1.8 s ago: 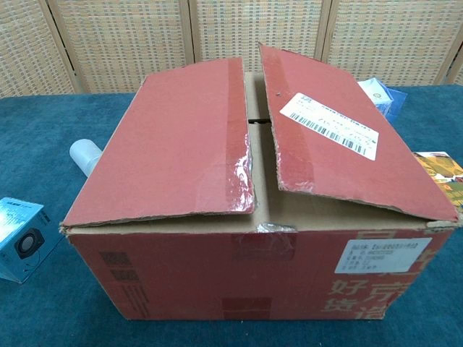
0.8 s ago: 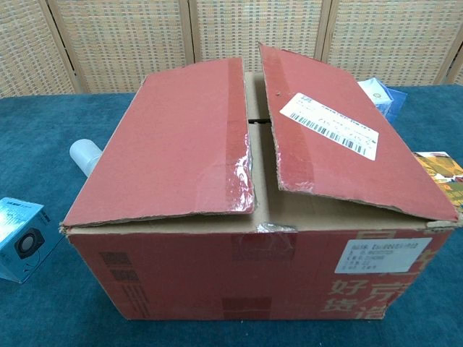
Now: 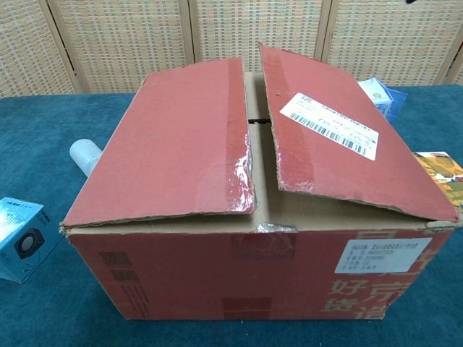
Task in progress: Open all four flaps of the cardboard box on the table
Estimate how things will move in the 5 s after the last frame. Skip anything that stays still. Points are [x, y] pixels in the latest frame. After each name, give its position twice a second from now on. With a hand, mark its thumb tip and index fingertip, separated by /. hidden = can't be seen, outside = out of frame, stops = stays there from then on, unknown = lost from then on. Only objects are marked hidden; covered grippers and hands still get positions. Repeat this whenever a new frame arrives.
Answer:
red cardboard box: [257, 192] [257, 192] [257, 192] [257, 192] [257, 192] [258, 192] [259, 192] [270, 183] [276, 178] [275, 181] [260, 193]
right robot hand: outside [373, 0]/[292, 30] [342, 17]/[272, 57] [312, 36]/[253, 80] [300, 56]/[248, 96] [303, 56]/[262, 101] [328, 18]/[289, 76] [379, 0]/[335, 36] outside outside outside

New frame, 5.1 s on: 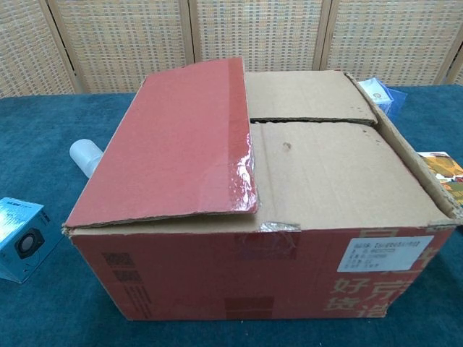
red cardboard box: [257, 195] [257, 195] [257, 195] [257, 195] [257, 195] [257, 195] [257, 195] [256, 195] [255, 194] [246, 187] [225, 178]
left robot hand: outside [0, 14]/[12, 12] [22, 9]/[87, 21] [102, 11]/[180, 51] [194, 37]/[246, 89] [241, 68]/[276, 119] [237, 66]/[257, 123] [222, 43]/[242, 103] [184, 8]/[212, 61] [118, 0]/[160, 12] outside

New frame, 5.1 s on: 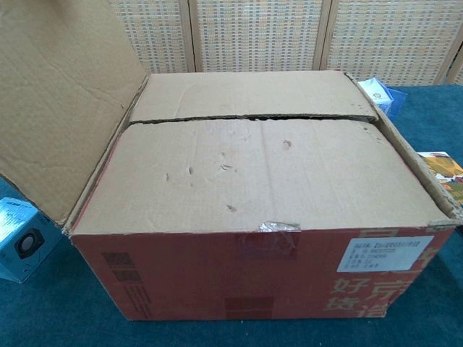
red cardboard box: [220, 176] [231, 190] [246, 197] stops
left robot hand: outside [0, 0]/[20, 4] outside outside outside outside [63, 87]/[102, 32] [112, 81]/[142, 25] [166, 100]/[191, 35] [170, 127]/[200, 54] [169, 127]/[196, 52]

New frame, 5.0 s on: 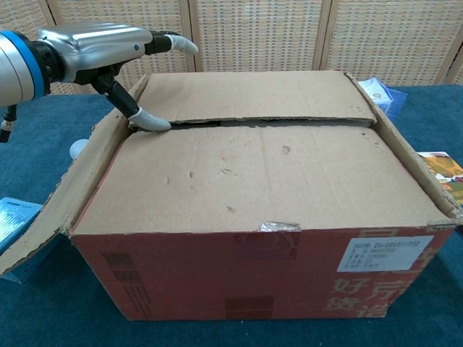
red cardboard box: [249, 197] [249, 197] [249, 177] [249, 170] [249, 171] [249, 178] [249, 197] stops
left robot hand: [169, 127]/[196, 52] [168, 102]/[194, 16] [167, 39]/[195, 5] [162, 4]/[190, 0] [148, 6]/[178, 0] [147, 12]/[175, 0] [149, 18]/[169, 6] [151, 51]/[163, 40] [161, 78]/[162, 78] [167, 105]/[164, 102] [171, 125]/[165, 119]

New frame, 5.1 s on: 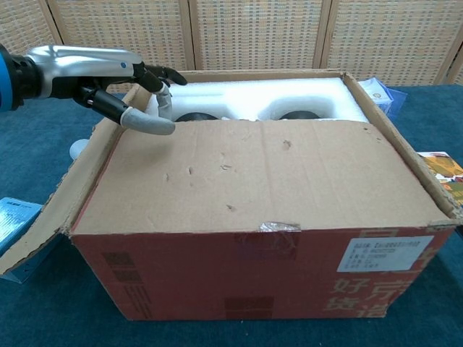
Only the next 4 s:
red cardboard box: [249, 197] [249, 196] [251, 187] [252, 170] [249, 150] [240, 157] [242, 197] [249, 216] [255, 214]
left robot hand: [172, 129]/[166, 123] [179, 114]/[170, 111] [170, 61]/[168, 78] [151, 1]/[163, 38] [117, 0]/[148, 12] [93, 13]/[151, 3] [85, 80]/[163, 0] [118, 77]/[179, 0] outside

